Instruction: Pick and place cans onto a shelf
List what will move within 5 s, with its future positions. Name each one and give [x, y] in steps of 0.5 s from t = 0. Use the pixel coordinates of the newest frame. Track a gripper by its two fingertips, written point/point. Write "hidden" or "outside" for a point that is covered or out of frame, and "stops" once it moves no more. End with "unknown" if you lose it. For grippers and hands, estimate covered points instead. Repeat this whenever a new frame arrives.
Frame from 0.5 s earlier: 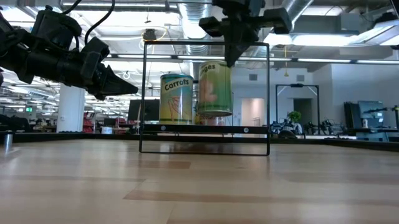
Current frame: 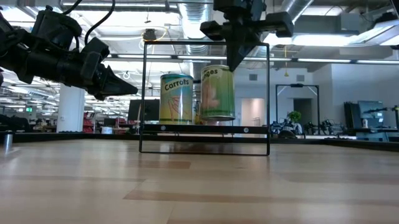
green oranges can: [218, 93] [216, 98] [215, 102] stops
robot's left gripper: [138, 89]/[138, 89] [138, 89]/[138, 89] [138, 89]/[138, 89] [138, 89]/[138, 89] [138, 89]/[138, 89] [139, 88]/[139, 88] [140, 79]/[140, 79] [140, 75]/[140, 75] [140, 75]/[140, 75] [134, 68]/[134, 68] [124, 65]/[124, 65]
robot's right gripper: [232, 73]/[231, 73] [235, 80]/[233, 80] [230, 81]/[225, 80] [230, 81]/[223, 80] [226, 66]/[218, 65] [250, 61]/[249, 61] [248, 78]/[247, 78] [250, 63]/[250, 63] [277, 70]/[277, 70] [296, 68]/[296, 68] [307, 63]/[307, 63]

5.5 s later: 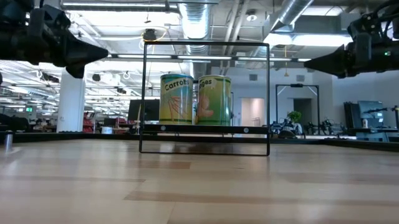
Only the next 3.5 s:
robot's left gripper: [108, 55]/[108, 55] [112, 64]/[112, 64] stops

